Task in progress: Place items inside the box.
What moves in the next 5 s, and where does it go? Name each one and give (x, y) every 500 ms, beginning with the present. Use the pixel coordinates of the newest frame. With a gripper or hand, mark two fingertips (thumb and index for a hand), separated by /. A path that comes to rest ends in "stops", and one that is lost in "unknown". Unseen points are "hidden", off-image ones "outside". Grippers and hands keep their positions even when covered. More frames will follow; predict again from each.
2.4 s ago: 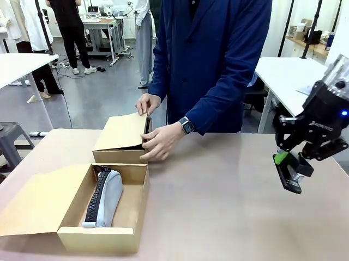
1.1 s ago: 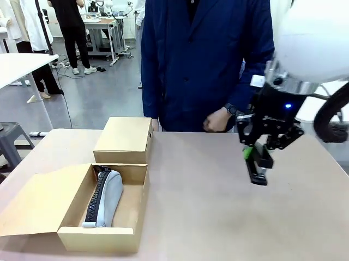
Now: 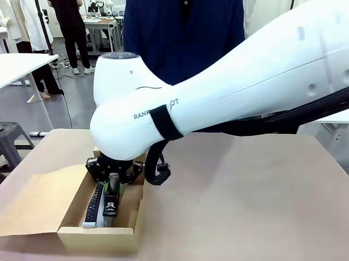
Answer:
black stapler: (112, 195) (116, 186) (125, 189) (132, 196) stops
hand on the right: outside (221, 139)/(225, 146) (228, 139)/(232, 146) (236, 138)/(240, 145) stops
robot's right gripper: (120, 191)/(109, 190) (124, 178)/(113, 177) (129, 178)/(109, 177) (136, 172)/(104, 170) (214, 143)/(183, 142) (327, 161)/(301, 145) outside outside stops

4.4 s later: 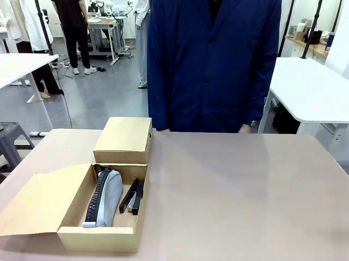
robot's left gripper: outside outside outside outside outside (15, 134)/(29, 116) (8, 151)/(16, 127) (9, 160)/(20, 136) outside/(6, 162) outside/(8, 178) (10, 209)/(30, 187)

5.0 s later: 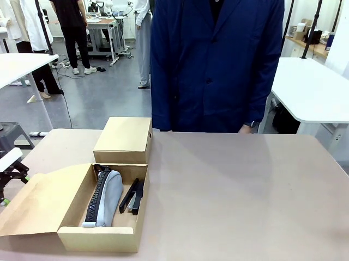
black stapler: (132, 196) (138, 197) (148, 199) (148, 199) (148, 199) hidden hidden hidden hidden hidden hidden
grey zippered pencil case: (104, 197) (110, 199) (119, 200) (119, 200) (119, 200) hidden hidden hidden hidden hidden hidden
cardboard box with hinged lid: (83, 207) (88, 208) (92, 202) (105, 203) (118, 204) (121, 207) (122, 210) (122, 208) stops
robot's left gripper: (10, 209)/(30, 187) (13, 212)/(36, 190) (21, 190)/(43, 165) (48, 170)/(67, 140) (104, 169)/(118, 141) (120, 182)/(131, 156) (118, 192)/(130, 167) (94, 189)/(110, 164) (34, 146)/(51, 140) (22, 111)/(37, 131) (20, 107)/(36, 128)

